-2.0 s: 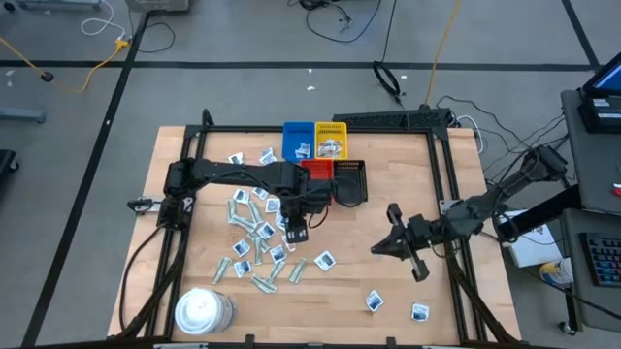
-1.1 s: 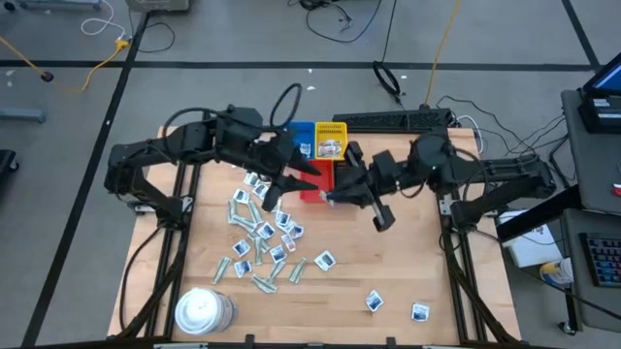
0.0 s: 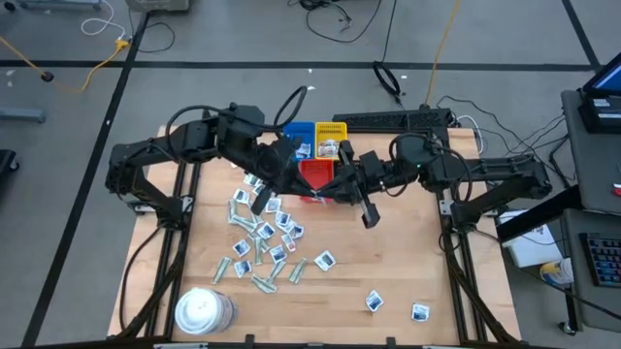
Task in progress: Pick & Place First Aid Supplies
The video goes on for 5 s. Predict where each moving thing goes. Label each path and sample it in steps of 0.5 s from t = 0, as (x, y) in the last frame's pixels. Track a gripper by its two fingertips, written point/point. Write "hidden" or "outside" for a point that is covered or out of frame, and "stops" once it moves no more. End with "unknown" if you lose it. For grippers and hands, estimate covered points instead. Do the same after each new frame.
blue and white wipe packet: (317, 196) (296, 182) hidden hidden hidden hidden hidden hidden (296, 152) stops
robot's left gripper: (317, 193)/(317, 194) (296, 181)/(296, 181) (291, 176)/(291, 176) (285, 143)/(285, 143) (294, 133)/(294, 133) (296, 143)/(296, 144) (297, 135)/(302, 144) (301, 170)/(300, 179) (323, 222)/(319, 232) (336, 254)/(333, 263) (333, 270)/(329, 279)
robot's right gripper: (319, 190)/(319, 190) (341, 187)/(336, 172) (350, 183)/(344, 167) (350, 183)/(345, 167) (350, 183)/(345, 167) (350, 183)/(344, 167) (344, 192)/(340, 177) (340, 210)/(338, 198) (358, 237)/(354, 225) (390, 261)/(389, 250) (432, 302)/(434, 291)

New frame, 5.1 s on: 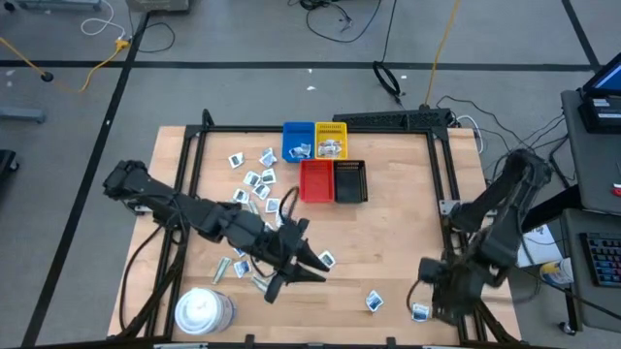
blue and white wipe packet: (420, 312) hidden hidden hidden (397, 287) (364, 277) (343, 284) (335, 272) (332, 268) (319, 257) (300, 240)
robot's left gripper: (330, 273)/(327, 282) (323, 280)/(321, 290) (320, 283)/(318, 293) (319, 286)/(316, 295) (318, 281)/(316, 291) (319, 274)/(318, 284) (320, 270)/(319, 280) (331, 259)/(330, 269) (332, 265)/(332, 267) (321, 260)/(321, 260) (289, 232)/(289, 232)
robot's right gripper: (434, 308)/(436, 297) (428, 320)/(429, 307) (421, 322)/(422, 310) (421, 314)/(421, 313) (393, 287)/(393, 286) (363, 278)/(363, 278) (340, 282)/(340, 282) (331, 270)/(331, 270) (330, 266)/(330, 266) (336, 267)/(335, 260) (354, 276)/(351, 266)

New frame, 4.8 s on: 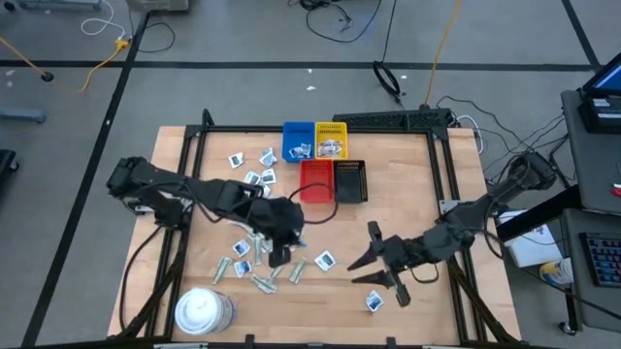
blue and white wipe packet: (300, 240) hidden hidden hidden (288, 141) (294, 144) (294, 152) stops
robot's left gripper: (301, 242)/(301, 242) (286, 220)/(286, 220) (276, 164)/(276, 164) (274, 150)/(274, 150) (290, 137)/(290, 137) (300, 138)/(300, 138) (298, 139)/(304, 146) (296, 166)/(299, 176) (305, 215)/(305, 226) (296, 260)/(294, 273) (279, 292)/(276, 306)
robot's right gripper: (350, 276)/(347, 266) (355, 276)/(351, 265) (350, 260)/(348, 249) (348, 254)/(346, 243) (348, 253)/(347, 242) (347, 252)/(346, 241) (347, 252)/(346, 242) (347, 254)/(346, 243) (353, 269)/(351, 258) (370, 298)/(365, 287) (376, 297)/(372, 287)

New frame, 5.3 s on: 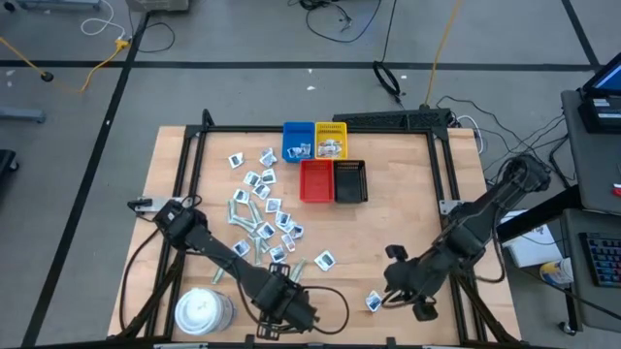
robot's right gripper: (389, 302)/(385, 293) (388, 297)/(387, 288) (378, 294)/(382, 288) (375, 296)/(379, 291) (372, 306)/(376, 302) (373, 301)/(376, 299) (379, 294)/(379, 294) (392, 280)/(392, 280) (390, 282)/(393, 280) stops

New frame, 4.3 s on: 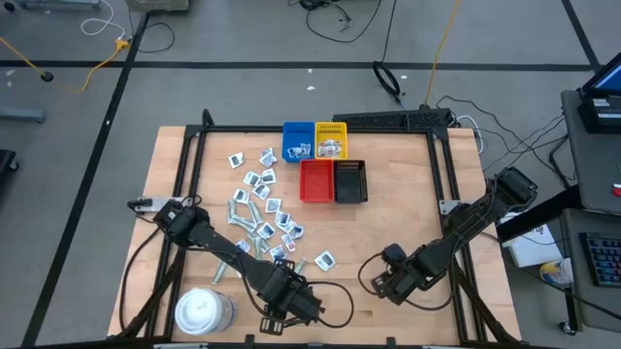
blue and white wipe packet: hidden hidden hidden (375, 266) (355, 248) (338, 224) (324, 202) (316, 202) (313, 203) hidden hidden
robot's left gripper: (279, 293)/(276, 307) (278, 293)/(276, 307) (279, 292)/(277, 306) (283, 284)/(282, 298) (315, 262)/(316, 276) (309, 224)/(311, 237) (309, 199)/(313, 212) (314, 201)/(317, 213) (316, 209)/(316, 209) (300, 216)/(300, 216) (271, 204)/(271, 204)
robot's right gripper: (385, 282)/(394, 278) (383, 283)/(392, 278) (387, 280)/(387, 279) (369, 254)/(369, 254) (357, 244)/(357, 244) (337, 206)/(337, 206) (322, 196)/(322, 196) (317, 195)/(317, 195) (316, 197)/(316, 197) (323, 214)/(325, 203) (342, 205)/(344, 192)

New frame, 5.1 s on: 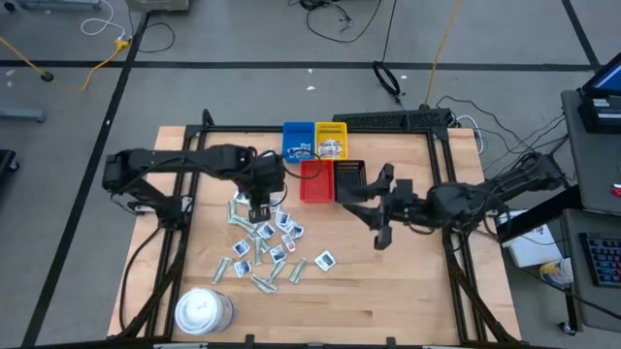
robot's left gripper: (268, 202)/(268, 202) (263, 175)/(263, 175) (272, 157)/(272, 157) (294, 141)/(294, 141) (294, 145)/(296, 147) (286, 136)/(295, 142) (281, 163)/(290, 173) (287, 198)/(292, 213) (291, 213)/(297, 226) (296, 228)/(300, 241) (295, 231)/(296, 238)
robot's right gripper: (346, 201)/(348, 188) (350, 186)/(352, 173) (348, 179)/(351, 166) (347, 180)/(351, 167) (346, 182)/(349, 169) (344, 172)/(348, 160) (342, 184)/(345, 172) (347, 182)/(350, 171) (351, 180)/(354, 168) (351, 180)/(354, 168) (357, 179)/(360, 167)

